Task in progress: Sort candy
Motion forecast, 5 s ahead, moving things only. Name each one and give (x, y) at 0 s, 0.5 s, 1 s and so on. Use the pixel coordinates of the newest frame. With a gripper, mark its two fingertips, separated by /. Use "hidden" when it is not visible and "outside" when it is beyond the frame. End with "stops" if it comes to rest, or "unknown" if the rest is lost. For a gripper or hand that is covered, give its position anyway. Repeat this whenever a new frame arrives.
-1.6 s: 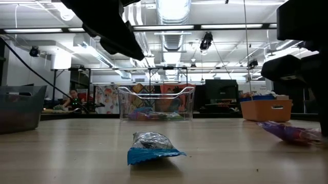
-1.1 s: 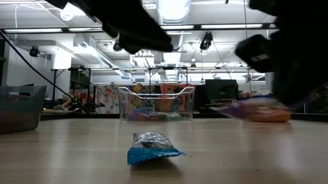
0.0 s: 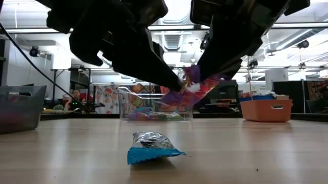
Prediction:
purple candy packet: (191, 88) (181, 80) (172, 72) (161, 71) (152, 82) (149, 102) (151, 111) stops
robot's left gripper: (182, 87)/(180, 88) (178, 92)/(178, 92) (167, 74)/(167, 74) (158, 59)/(158, 59) (150, 80)/(150, 80) (145, 83)/(146, 83) (159, 53)/(160, 51) (154, 34)/(155, 32) (154, 34)/(155, 31) (156, 32)/(157, 29) (166, 18)/(167, 11)
robot's right gripper: (192, 78)/(192, 78) (182, 74)/(182, 74) (172, 34)/(174, 41) (178, 28)/(181, 37) (179, 38)/(182, 46) (180, 39)/(184, 49) (242, 68)/(245, 80) outside outside outside (279, 61)/(279, 61)

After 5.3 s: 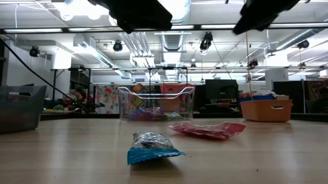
pink candy packet: (207, 130) (207, 130) (203, 128) (201, 125) (196, 86) (181, 10) (179, 10) (178, 14) (160, 25) (50, 38) (6, 70)
robot's left gripper: (170, 24)/(170, 18) (149, 46)/(146, 42) (146, 45)/(142, 40) (139, 62)/(136, 57) (151, 14)/(145, 4) (152, 27)/(152, 18) (162, 12)/(163, 2) (179, 5)/(179, 3) (170, 12)/(170, 12) (58, 40)/(58, 40) outside
robot's right gripper: (236, 33)/(236, 33) (198, 84)/(198, 85) (211, 132)/(216, 133) (209, 148)/(211, 146) (201, 97)/(201, 97) (184, 19)/(184, 19) (177, 21)/(177, 21) (177, 22)/(178, 22) (177, 20)/(183, 22) (180, 24)/(186, 26) (181, 25)/(187, 28)

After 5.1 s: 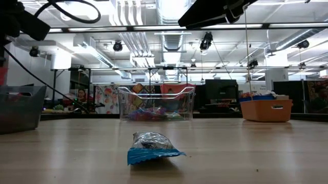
silver and blue candy bar: (153, 148) (153, 148) (153, 148) (153, 148) (153, 148) (156, 147) (161, 144) (179, 125) (200, 98) (218, 73) (250, 76)
robot's left gripper: outside outside (50, 31)/(38, 25) (52, 26)/(38, 22) (55, 33)/(42, 33) (55, 34)/(43, 33) (70, 30)/(62, 30) (50, 17)/(40, 11) outside outside (72, 6)/outside
robot's right gripper: (181, 25)/(187, 28) (177, 18)/(183, 28) outside/(182, 21) (192, 62)/(208, 75) (145, 94)/(172, 105) (140, 141)/(170, 141) (149, 146)/(166, 144) (167, 125)/(168, 125) (200, 99)/(200, 99) (210, 64)/(210, 64) (246, 71)/(246, 71)

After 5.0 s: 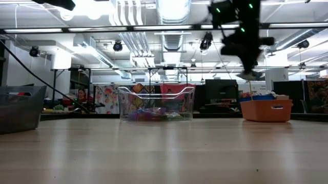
silver and blue candy bar: (250, 76) (254, 95) stops
robot's left gripper: (72, 6)/outside (86, 11)/(81, 8) (96, 18)/(92, 16) (95, 21)/(92, 19) (98, 18)/(95, 16) (101, 16)/(98, 14) (101, 17)/(98, 15) (99, 29)/(94, 28) outside outside outside
robot's right gripper: (246, 71)/(246, 71) (258, 95)/(259, 95) (245, 90)/(253, 90) (234, 58)/(236, 63) outside outside outside outside outside outside outside

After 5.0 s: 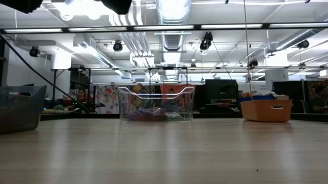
red candy packet: hidden hidden hidden (93, 18) (46, 38) (10, 71) (4, 88) hidden hidden hidden hidden
robot's left gripper: outside outside outside outside (22, 31)/(22, 31) outside outside (52, 28)/(46, 25) (93, 41)/(93, 41) (79, 52)/(79, 52) (62, 30)/(62, 30)
robot's right gripper: outside outside outside outside (184, 1)/(184, 10) (184, 1)/(184, 11) (185, 3)/(184, 12) (183, 1)/(181, 7) (173, 27)/(171, 29) (216, 36)/(215, 37) (252, 31)/(250, 31)

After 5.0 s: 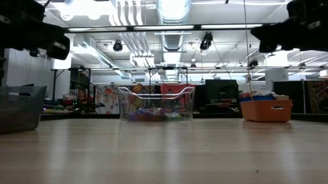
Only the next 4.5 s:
robot's left gripper: (62, 30)/(62, 30) (66, 41)/(66, 41) (67, 50)/(67, 50) (67, 55)/(67, 55) stops
robot's right gripper: (252, 31)/(250, 31) (262, 41)/(260, 42) (260, 53)/(259, 54) (260, 48)/(258, 49) stops

